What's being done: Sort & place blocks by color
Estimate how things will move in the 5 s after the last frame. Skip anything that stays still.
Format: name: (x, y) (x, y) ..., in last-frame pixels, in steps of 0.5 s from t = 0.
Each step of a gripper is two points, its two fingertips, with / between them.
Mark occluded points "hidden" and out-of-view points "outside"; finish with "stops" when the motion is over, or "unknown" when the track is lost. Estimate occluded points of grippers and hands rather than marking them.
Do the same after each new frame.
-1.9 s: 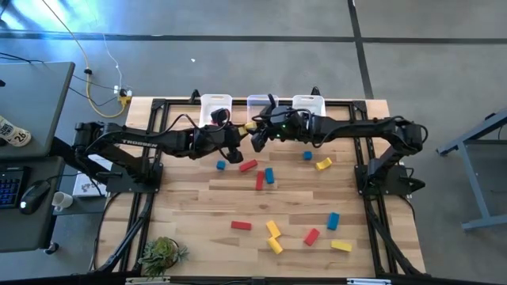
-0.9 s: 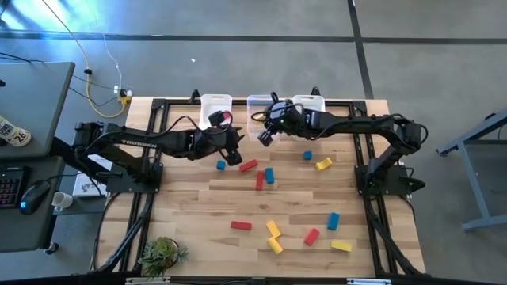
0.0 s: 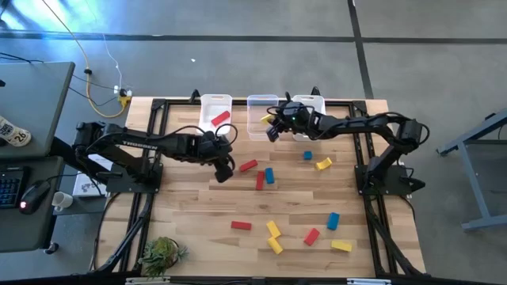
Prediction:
yellow rectangular block: (269, 118) (267, 124) (265, 129) stops
robot's right gripper: (267, 121)/(268, 120) (266, 122)/(266, 122) (263, 124)/(267, 121) (267, 127)/(272, 122) (281, 155)/(285, 149) (293, 165)/(297, 159) (302, 155)/(306, 148) (308, 155)/(310, 145) (306, 158)/(307, 147) (307, 160)/(307, 150) (307, 162)/(307, 153)

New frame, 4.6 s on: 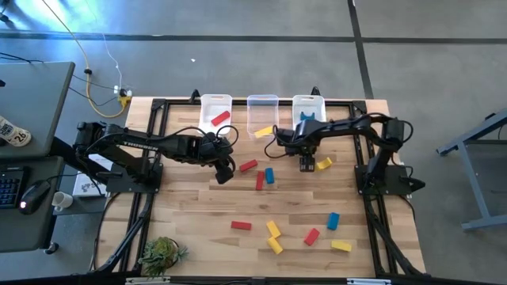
robot's left gripper: (229, 156)/(231, 161) (229, 156)/(231, 161) (229, 156)/(231, 161) (229, 156)/(231, 161) (231, 153)/(235, 162) (235, 157)/(239, 166) (241, 163)/(245, 171) (241, 161)/(245, 169) stops
robot's right gripper: (307, 161)/(308, 150) (307, 161)/(308, 154) (308, 161)/(308, 157) (303, 155)/(304, 151) (305, 134)/(307, 129) (306, 116)/(310, 112) (303, 120)/(307, 117) (301, 123)/(305, 118) (297, 122)/(305, 115) (296, 123)/(304, 116) (294, 127)/(301, 120)

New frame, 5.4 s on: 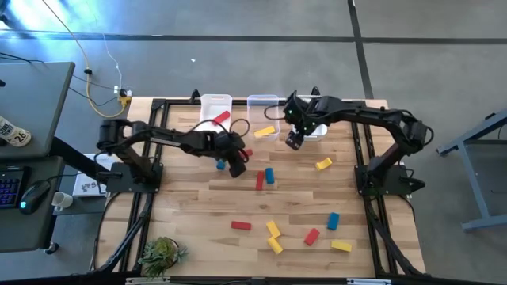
red rectangular block: (244, 155) (229, 131) (223, 127) (218, 126) (216, 126) stops
robot's left gripper: (240, 155)/(242, 158) (225, 132)/(228, 135) (212, 120)/(216, 122) (208, 118)/(214, 121) (208, 118)/(215, 123) stops
robot's right gripper: (292, 140)/(298, 132) (295, 160)/(299, 150) (307, 175)/(310, 165) (315, 186)/(317, 174) (315, 208)/(319, 197) (333, 234)/(334, 221) (340, 245)/(343, 232) (340, 250)/(342, 237) (343, 251)/(344, 239) (343, 248)/(344, 236) (343, 243)/(343, 240)

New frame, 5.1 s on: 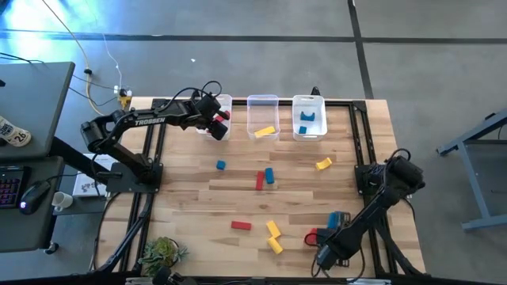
yellow rectangular block: hidden hidden hidden (275, 129) (274, 110) hidden hidden hidden hidden (264, 117) (264, 118)
robot's left gripper: (210, 120)/(217, 125) (211, 121)/(217, 126) (213, 118)/(219, 123) (213, 122)/(219, 129) (218, 138)/(223, 145) (223, 156)/(227, 164) (225, 170)/(228, 179) (228, 176)/(230, 185) (227, 181)/(228, 191) (227, 186)/(227, 197) (236, 191)/(236, 204)
robot's right gripper: (342, 240)/(342, 237) (320, 215)/(321, 212) (296, 176)/(297, 173) (275, 138)/(276, 135) (272, 110)/(274, 108) (266, 117)/(268, 115) (265, 123)/(267, 119) (263, 121)/(267, 115) stops

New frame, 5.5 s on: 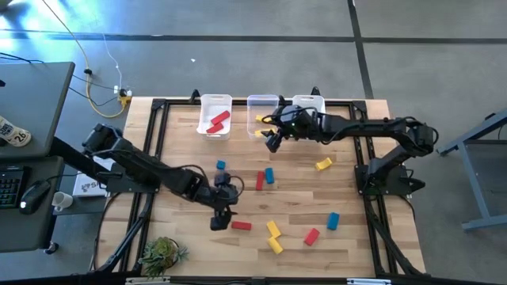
red rectangular block: (241, 226) (241, 226) (241, 223) (242, 218) (243, 214) (233, 173) (223, 133) hidden (218, 119) hidden hidden
robot's left gripper: (238, 200)/(237, 213) (243, 210)/(241, 223) (241, 218)/(238, 231) (241, 218)/(240, 225) (242, 212)/(241, 216) (232, 173)/(233, 177) (219, 131)/(221, 135) (212, 121)/(214, 124) (213, 118)/(216, 122) (213, 110)/(220, 117) (212, 108)/(218, 116)
robot's right gripper: (261, 133)/(268, 124) (262, 139)/(269, 131) (266, 142)/(273, 134) (267, 141)/(274, 134) (267, 148)/(274, 141) (265, 155)/(271, 149) (266, 174)/(272, 168) (269, 191)/(275, 185) (268, 214)/(274, 207) (257, 226)/(261, 219) (259, 231)/(263, 224)

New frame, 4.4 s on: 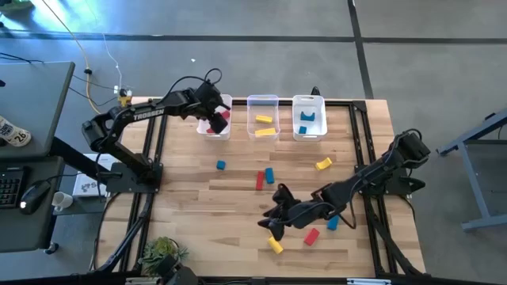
robot's right gripper: (259, 224)/(263, 217) (258, 230)/(262, 223) (263, 229)/(268, 221) (266, 241)/(272, 235) (268, 248)/(274, 242) (271, 251)/(278, 243) (272, 250)/(280, 243) (274, 249)/(281, 243) (274, 249)/(277, 246) (268, 208)/(270, 204) (260, 159)/(263, 155)

